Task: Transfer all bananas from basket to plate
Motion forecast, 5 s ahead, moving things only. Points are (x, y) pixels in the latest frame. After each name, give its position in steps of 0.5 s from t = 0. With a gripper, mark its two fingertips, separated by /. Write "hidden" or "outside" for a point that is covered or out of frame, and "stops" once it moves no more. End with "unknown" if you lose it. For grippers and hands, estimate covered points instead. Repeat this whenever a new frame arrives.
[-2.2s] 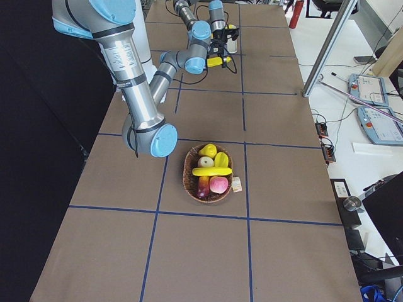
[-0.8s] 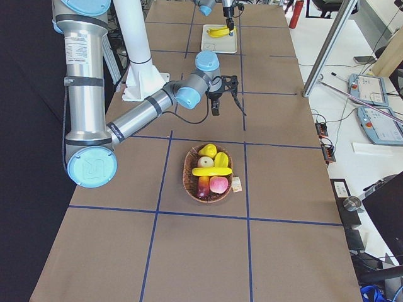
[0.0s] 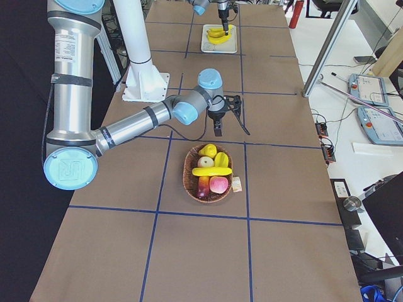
yellow banana: (212, 171) (212, 171) (212, 171) (212, 171) (212, 171) (213, 170) (217, 152) (223, 127) (227, 104) (224, 88) (220, 72)
robot's left gripper: (224, 31)/(226, 35) (224, 26)/(226, 31) (226, 24)/(228, 30) (226, 24)/(228, 30) (226, 24)/(228, 29) (226, 24)/(228, 29) (226, 24)/(228, 29) (226, 25)/(228, 30) (228, 32)/(231, 35) (227, 41)/(230, 40) (227, 52)/(230, 51)
robot's right gripper: (219, 118)/(220, 135) (213, 139)/(214, 155) (207, 162)/(207, 178) (205, 163)/(205, 180) (202, 163)/(202, 179) (203, 167)/(203, 174) (205, 158)/(205, 165) (210, 141)/(211, 148) (217, 100)/(218, 107) (211, 75)/(211, 81) (208, 64)/(208, 70)

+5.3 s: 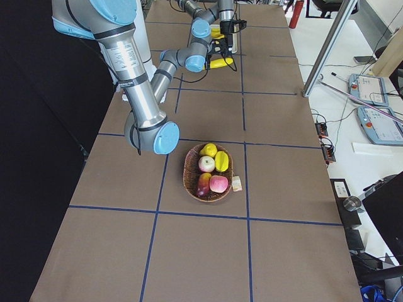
yellow banana: (219, 63) (220, 62) (222, 60) (224, 59) (225, 51) (226, 43) (227, 38) hidden hidden (222, 43) (222, 43)
robot's left gripper: (227, 56)/(230, 56) (221, 64)/(223, 64) (222, 66)/(223, 66) (228, 62)/(229, 63) (234, 50)/(236, 52) (231, 41)/(232, 44) (226, 37)/(229, 43) (227, 30)/(229, 37) (236, 7)/(235, 14) outside outside
robot's right gripper: (207, 62)/(208, 68) (207, 61)/(208, 68) (207, 61)/(208, 67) (207, 52)/(208, 67) (209, 57)/(210, 72) (215, 63)/(215, 79) (223, 68)/(222, 84) (229, 89)/(230, 103) (234, 127)/(238, 144) (226, 172)/(232, 194) (219, 195)/(224, 219)

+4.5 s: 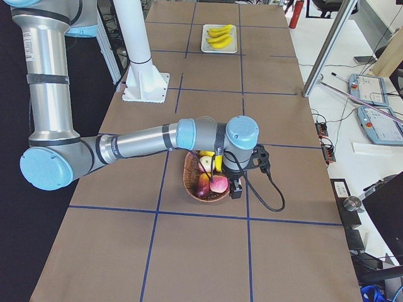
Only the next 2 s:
robot's right gripper: (226, 170)/(232, 192) (220, 193)/(225, 216) (219, 200)/(221, 224) (226, 192)/(226, 215) (226, 191)/(226, 214)

